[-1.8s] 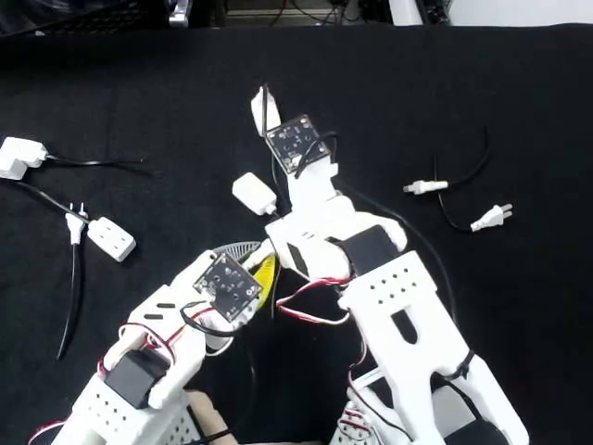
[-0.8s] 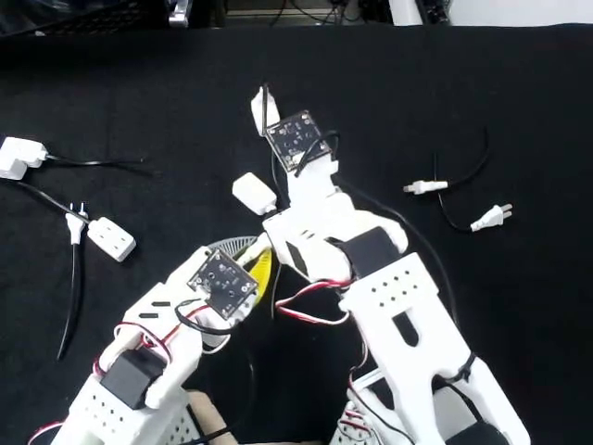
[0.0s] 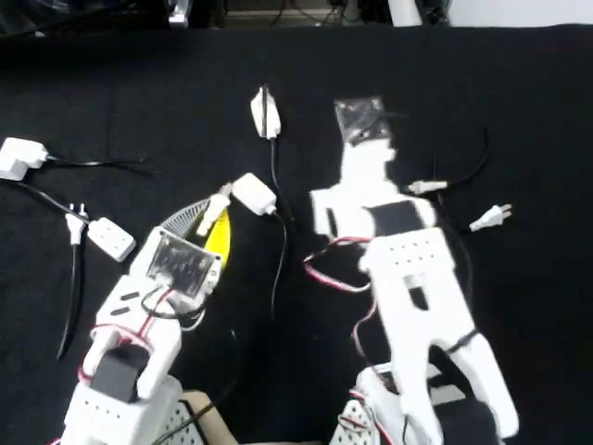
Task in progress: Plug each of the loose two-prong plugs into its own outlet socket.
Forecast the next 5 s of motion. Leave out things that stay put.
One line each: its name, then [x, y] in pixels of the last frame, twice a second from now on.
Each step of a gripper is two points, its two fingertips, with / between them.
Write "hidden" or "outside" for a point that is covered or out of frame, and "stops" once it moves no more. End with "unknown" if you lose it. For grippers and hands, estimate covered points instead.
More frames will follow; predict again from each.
white two-prong plug with black cord: [214, 210] [208, 216] [196, 220] hidden hidden hidden hidden hidden hidden [220, 160] [237, 196]
left gripper: [210, 199]/[225, 207] [204, 209]/[219, 216] [194, 199]/[207, 205] [209, 143]/[222, 148] [210, 138]/[223, 144] [312, 158]/[325, 167] [347, 124]/[360, 134] [336, 104]/[350, 113] [277, 134]/[292, 142] [213, 158]/[229, 164] [233, 187]/[248, 195]
right gripper: [354, 212]/[368, 210] [383, 200]/[397, 200] [392, 199]/[406, 199] [392, 199]/[406, 199] [392, 199]/[406, 199] [456, 196]/[470, 199] [480, 201]/[494, 206] [477, 197]/[491, 201] [465, 194]/[479, 197] [427, 190]/[441, 191] [373, 189]/[390, 187]

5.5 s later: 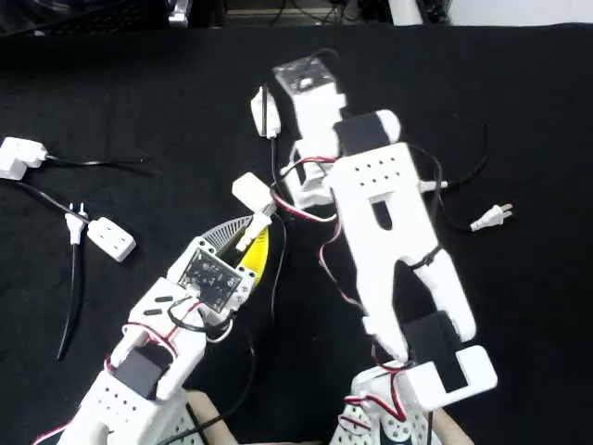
white two-prong plug with black cord: [254, 231] [254, 233] [254, 233] hidden [254, 233] [253, 234] [255, 227] [250, 221] [238, 219] [226, 218] hidden
left gripper: [254, 216]/[268, 225] [254, 219]/[269, 228] [254, 220]/[269, 229] [254, 220]/[269, 229] [254, 220]/[269, 229] [253, 221]/[268, 230] [251, 222]/[265, 230] [243, 222]/[256, 229] [231, 221]/[243, 227] [218, 220]/[231, 224] [228, 209]/[242, 215]
right gripper: [319, 188]/[338, 183] [283, 196]/[305, 186] [268, 205]/[289, 194] [260, 224]/[280, 212] [263, 222]/[280, 212] [262, 222]/[276, 215] [266, 215]/[281, 208] [286, 209]/[301, 202] [313, 206]/[328, 201] [340, 203]/[355, 199] [340, 203]/[355, 199]

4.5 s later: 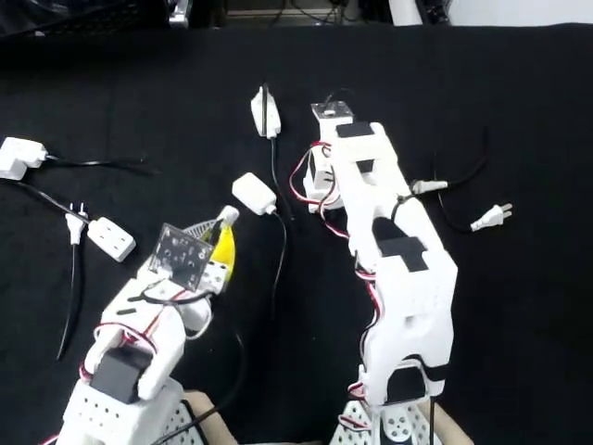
left gripper: [218, 220]/[231, 224] [228, 209]/[242, 215] [243, 194]/[257, 199] [238, 195]/[252, 200] [233, 195]/[247, 201] [229, 197]/[243, 203] [231, 197]/[245, 202] [234, 196]/[248, 201] [237, 197]/[251, 202] [231, 197]/[245, 203] [232, 200]/[246, 205]

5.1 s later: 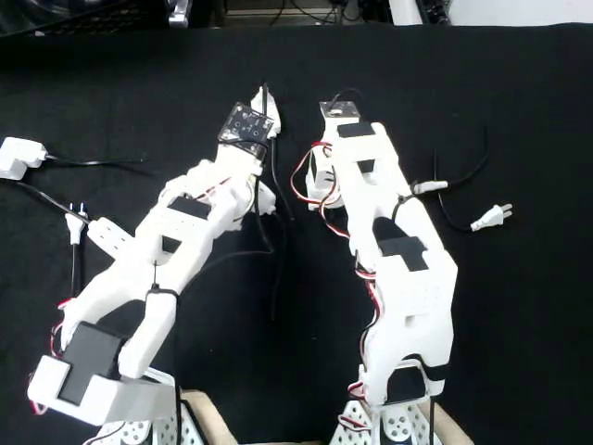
white outlet socket with black cord: [255, 194] [255, 194] [255, 194] [257, 194] [260, 193] [265, 193] [276, 197] [288, 201] [295, 204] [302, 207] [303, 208]
left gripper: [233, 200]/[246, 206] [235, 201]/[249, 207] [235, 201]/[249, 207] [236, 201]/[250, 207] [238, 201]/[252, 207] [242, 201]/[256, 207] [253, 205]/[266, 211] [264, 209]/[277, 216] [270, 213]/[283, 221] [276, 217]/[289, 225] [277, 214]/[290, 222]
right gripper: [342, 203]/[357, 199] [342, 203]/[357, 199] [342, 203]/[357, 199] [342, 203]/[357, 199] [342, 203]/[357, 199] [342, 203]/[357, 199] [364, 200]/[379, 198] [386, 196]/[401, 196] stops

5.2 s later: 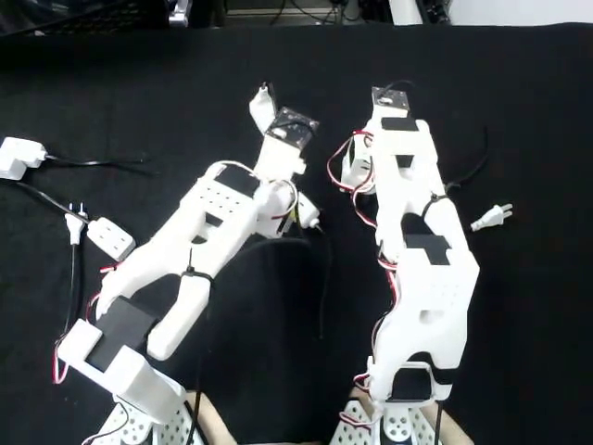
white outlet socket with black cord: [303, 208] [303, 208] [302, 208] [302, 208] [306, 207] [317, 221] [324, 223] [327, 226] [329, 229] [331, 233] [350, 231]
left gripper: [277, 212]/[290, 221] [275, 210]/[288, 218] [276, 208]/[289, 216] [276, 207]/[290, 215] [282, 209]/[295, 217] [293, 222]/[306, 230] [297, 224]/[310, 232] [299, 226]/[312, 234] [298, 228]/[312, 237] [297, 230]/[311, 239] [319, 219]/[347, 227]
right gripper: [388, 196]/[403, 196] [388, 196]/[403, 196] [388, 196]/[403, 196] [388, 196]/[403, 196] [388, 196]/[403, 196] [388, 196]/[403, 196] [433, 195]/[447, 197] [451, 196]/[466, 199] [453, 199]/[467, 202] stops

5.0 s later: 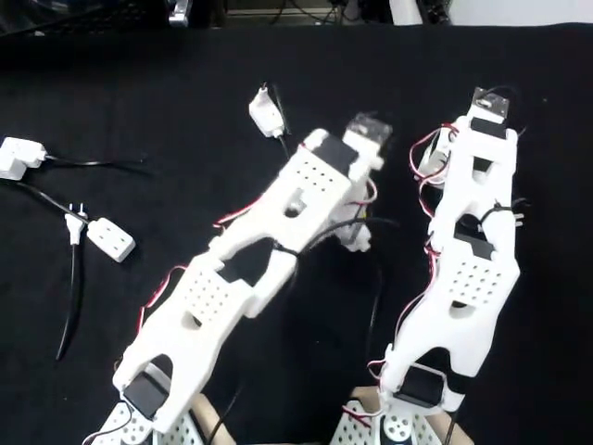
white two-prong plug with black cord: hidden [316, 235] [316, 235] [316, 235] [316, 236] [314, 237] [288, 231] [262, 225] [238, 180] [228, 170] [263, 194]
white outlet socket with black cord: [350, 231] [347, 227] [346, 226] [346, 226] [345, 227] [344, 231] [318, 223] [292, 215] [268, 176] [262, 172] [295, 199]
white outlet socket with folded black cord: [267, 112] [267, 112] hidden hidden [267, 112] [267, 112] [264, 104] [261, 95] [259, 87] hidden [258, 89]
left gripper: [319, 219]/[347, 227] [315, 204]/[346, 213] [265, 160]/[298, 168] [186, 166]/[220, 173] [107, 199]/[141, 203] [102, 197]/[136, 199] [96, 199]/[129, 200] [90, 202]/[122, 201] stops
right gripper: [454, 201]/[469, 205] [446, 196]/[461, 198] [428, 191]/[449, 193] [387, 198]/[414, 196] [341, 214]/[372, 207] [335, 236]/[359, 227] [310, 229]/[332, 219] [285, 221]/[306, 211] [262, 184]/[284, 175] [256, 179]/[279, 170] [287, 204]/[309, 196]

